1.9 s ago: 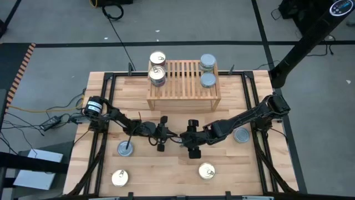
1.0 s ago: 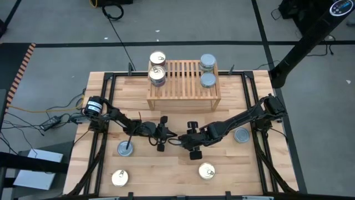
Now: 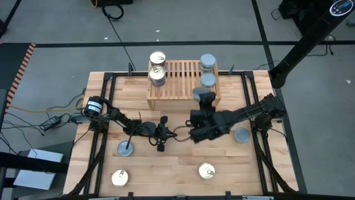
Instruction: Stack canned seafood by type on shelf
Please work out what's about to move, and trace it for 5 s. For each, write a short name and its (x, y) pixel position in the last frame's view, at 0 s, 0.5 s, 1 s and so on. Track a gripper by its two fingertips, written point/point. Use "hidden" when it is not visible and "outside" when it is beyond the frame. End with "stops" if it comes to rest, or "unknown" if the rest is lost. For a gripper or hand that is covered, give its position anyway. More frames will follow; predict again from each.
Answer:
can with plain gray top: (201, 95) (205, 87) (209, 79) stops
robot's right gripper: (200, 100)/(200, 95) (206, 85)/(206, 80) (211, 83)/(212, 78) (209, 82)/(209, 76) (207, 84)/(208, 75) (205, 84)/(207, 74) (204, 82)/(206, 72) (204, 82)/(207, 73) (205, 77)/(205, 75) (204, 70)/(204, 70) (206, 61)/(206, 61)

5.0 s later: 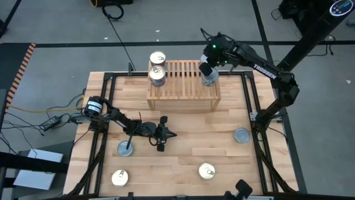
robot's left gripper: (177, 135)/(177, 136) (177, 135)/(177, 136) (177, 136)/(177, 137) (167, 143)/(167, 143) (139, 163)/(139, 163) (127, 183)/(127, 183) (124, 181)/(124, 181) (124, 177)/(124, 177) (125, 175)/(125, 175) (134, 169)/(134, 169) (149, 160)/(149, 160)
robot's right gripper: (206, 61)/(206, 61) (206, 76)/(206, 76) (205, 108)/(205, 108) (200, 123)/(200, 123) (198, 124)/(198, 123) (195, 119)/(195, 118) stops

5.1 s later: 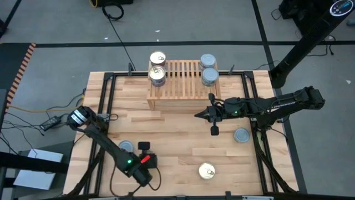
robot's left gripper: (152, 159)/(152, 159) (163, 156)/(163, 156) (165, 151)/(165, 151) (155, 142)/(155, 143) (155, 140)/(156, 144) (157, 142)/(158, 145) (160, 145)/(160, 145) (162, 141)/(162, 141) (163, 142)/(163, 142) (160, 146)/(160, 148) (160, 142)/(161, 145)
robot's right gripper: (194, 117)/(194, 116) (194, 117)/(194, 116) (194, 117)/(194, 116) (195, 117)/(195, 117) (195, 117)/(195, 117) (195, 117)/(195, 117) (195, 117)/(195, 117) (195, 117)/(195, 117) (190, 129)/(190, 129) (184, 143)/(183, 142) (184, 143)/(184, 143)

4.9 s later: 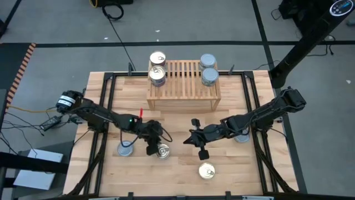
blue-labeled pull-tab can: (163, 152) (163, 152) (162, 151) (165, 142) (169, 142) (173, 144) (182, 154) (189, 158) stops
robot's left gripper: (161, 141)/(161, 144) (161, 144)/(161, 146) (162, 143)/(162, 143) (165, 138)/(165, 138) (164, 136)/(164, 136) (164, 145)/(164, 145) (161, 140)/(162, 143) (167, 146)/(167, 146) (173, 141)/(173, 141) (174, 138)/(174, 138) (174, 138)/(174, 138)
robot's right gripper: (184, 143)/(183, 143) (184, 143)/(184, 143) (184, 143)/(184, 143) (184, 143)/(184, 143) (184, 142)/(184, 142) (184, 142)/(184, 142) (184, 142)/(184, 139) (192, 148)/(193, 144) (195, 160)/(196, 151) (192, 164)/(195, 151) (192, 162)/(195, 151)

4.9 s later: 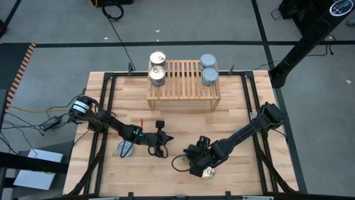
blue-labeled pull-tab can: (192, 159) (190, 159) (188, 159) (187, 158) (187, 157) (186, 157) (186, 156) (184, 144) (181, 119) (178, 93) (176, 73)
robot's right gripper: (191, 162)/(195, 150) (193, 161)/(195, 153) (193, 160)/(194, 154) (189, 162)/(189, 149) (187, 162)/(186, 150) (187, 162)/(186, 152) (187, 162)/(186, 154) (184, 144)/(185, 136) (175, 91)/(178, 86) (179, 69)/(183, 68) (177, 71)/(181, 70)

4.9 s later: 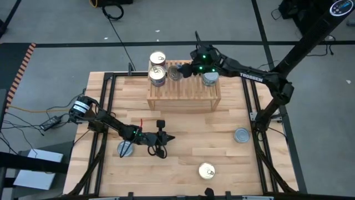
blue-labeled pull-tab can: (176, 73) (177, 73) (177, 73) (179, 74) (180, 75) stops
robot's right gripper: (177, 71)/(181, 69) (177, 72)/(182, 71) (177, 70)/(183, 68) (179, 69)/(183, 67) (181, 69)/(184, 68) (181, 67)/(184, 64) (183, 76)/(183, 76) (180, 76)/(180, 76) (177, 77)/(177, 76) (180, 84)/(181, 80) (181, 81)/(181, 80)

